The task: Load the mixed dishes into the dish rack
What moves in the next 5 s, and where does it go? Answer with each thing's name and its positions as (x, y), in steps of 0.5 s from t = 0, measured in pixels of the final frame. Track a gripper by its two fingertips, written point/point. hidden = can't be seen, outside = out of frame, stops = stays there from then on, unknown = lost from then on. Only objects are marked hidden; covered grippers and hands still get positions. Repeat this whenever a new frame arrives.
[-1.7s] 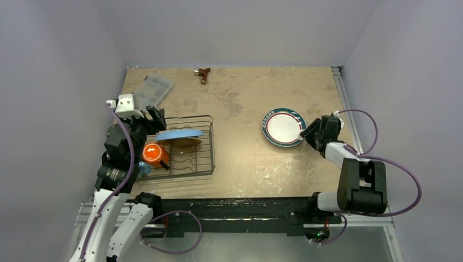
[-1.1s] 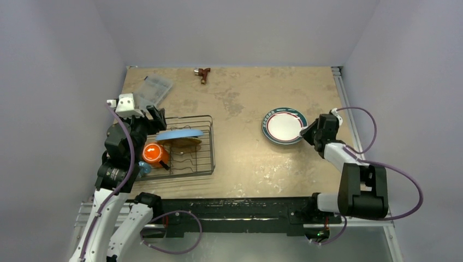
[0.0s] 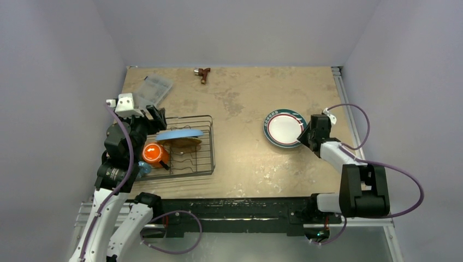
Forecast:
white plate with green and red rim: (285, 128) (284, 128) (282, 127) (275, 126) (268, 125) (255, 122) (240, 118) (233, 119) (232, 119) (223, 131) (191, 162)
robot's left gripper: (144, 110)/(163, 108) (144, 110)/(163, 108) (144, 110)/(163, 108) (147, 111)/(166, 109) (158, 108)/(176, 108) (202, 114)/(212, 116) (212, 118)/(218, 116) (212, 117)/(212, 117) (210, 118)/(213, 119) (142, 109)/(167, 106) (113, 119)/(139, 108)
robot's right gripper: (301, 137)/(305, 140) (301, 136)/(304, 138) (301, 132)/(303, 133) (294, 131)/(295, 131) (290, 130)/(290, 130) (281, 115)/(282, 116) (264, 115)/(264, 116) (247, 110)/(250, 112) (240, 121)/(241, 121) (239, 127)/(241, 126) (197, 159)/(198, 158)

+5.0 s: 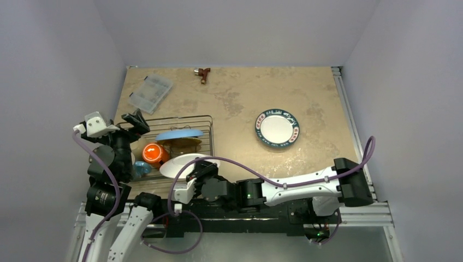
white plate with green and red rim: (188, 165) (178, 157) (176, 151) (177, 148) (178, 145) stops
robot's left gripper: (112, 119)/(138, 109) (112, 118)/(139, 108) (114, 116)/(141, 107) (116, 116)/(142, 107) (118, 115)/(143, 107) (119, 115)/(144, 106) (120, 115)/(145, 106) (122, 114)/(147, 106) (122, 114)/(147, 106) (124, 114)/(149, 106) (126, 114)/(151, 106)
robot's right gripper: (195, 160)/(195, 158) (182, 148)/(182, 146) (182, 144)/(182, 143) (182, 141)/(182, 140) (183, 140)/(183, 138) (185, 142)/(186, 133) (186, 138)/(187, 130) (180, 138)/(180, 138) (180, 144)/(179, 135) (185, 142)/(188, 127) (231, 127)/(250, 112)

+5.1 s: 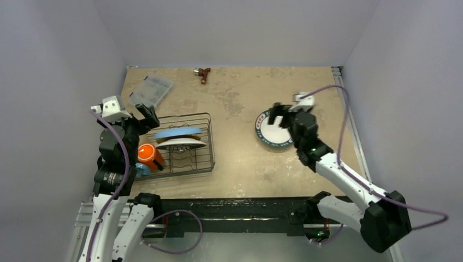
white plate with lettered green rim: (277, 128) (277, 128) (277, 128) (277, 128) (275, 127) (272, 126) (268, 124) (262, 122) (262, 118) (251, 109) (232, 109)
robot's left gripper: (127, 113)/(152, 106) (132, 113)/(156, 106) (156, 108)/(178, 107) (158, 107)/(180, 107) (158, 107)/(180, 107) (158, 107)/(180, 107) (159, 108)/(180, 107) (159, 108)/(181, 107) (176, 106)/(194, 108) (196, 113)/(208, 112) (208, 112)/(213, 111)
robot's right gripper: (269, 109)/(291, 108) (298, 128)/(303, 139) (299, 128)/(304, 134) (295, 128)/(300, 134) (292, 130)/(296, 135) (286, 125)/(292, 131) (283, 123)/(287, 127) (281, 127)/(281, 127) (283, 124)/(283, 125) (278, 114)/(278, 114) (253, 111)/(254, 112)

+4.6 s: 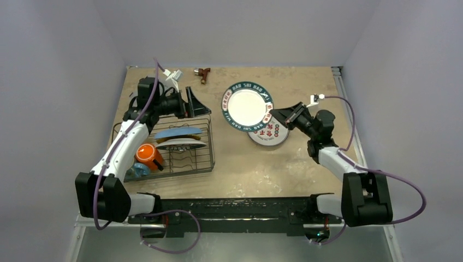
white plate with lettered green rim: (247, 106) (228, 110) (228, 120) (238, 121) (209, 144) (185, 163) (178, 157) (179, 154) stops
robot's left gripper: (200, 112)/(210, 111) (210, 113)/(212, 113) (216, 119)/(216, 119) (170, 107)/(191, 110) (133, 114)/(158, 109) (128, 114)/(152, 108) (130, 114)/(153, 107) (130, 114)/(153, 107) (130, 114)/(154, 107) (132, 113)/(155, 107) (134, 113)/(157, 107)
robot's right gripper: (270, 111)/(271, 111) (251, 111)/(251, 111) (236, 114)/(238, 113) (253, 113)/(254, 113) (209, 148)/(209, 147) (181, 159)/(181, 158) (173, 154)/(173, 153) (175, 150)/(174, 149) (173, 152)/(173, 137) (212, 122)/(230, 105) (297, 110)/(312, 120)

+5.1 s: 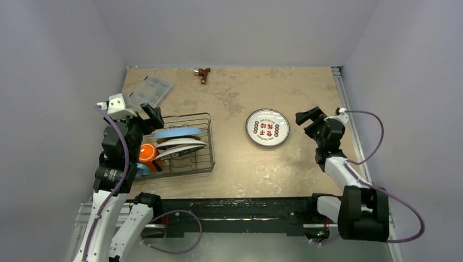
white plate with red characters: (268, 127) (268, 127) (268, 127) (262, 119) (253, 108) (237, 110) (220, 124) (198, 145) (180, 169) (178, 161) (178, 162)
robot's right gripper: (296, 113)/(309, 125) (286, 124)/(292, 136) (282, 129)/(285, 135) (279, 133)/(279, 133) (269, 111)/(270, 111) (252, 114)/(252, 113) (239, 127)/(239, 127) (220, 145)/(220, 144) (189, 165)/(189, 164) (181, 159)/(181, 158) (180, 157)/(180, 156)

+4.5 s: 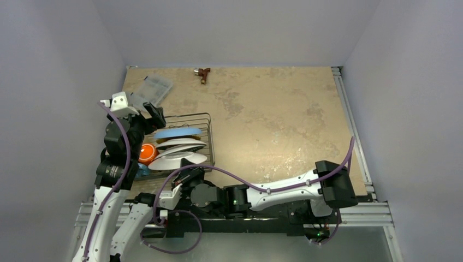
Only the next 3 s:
robot's right gripper: (181, 159)/(181, 158) (180, 157)/(180, 156) (181, 160)/(181, 157) (181, 159)/(182, 146) (195, 142)/(210, 118) (219, 128)/(240, 111) (282, 96)/(312, 95)

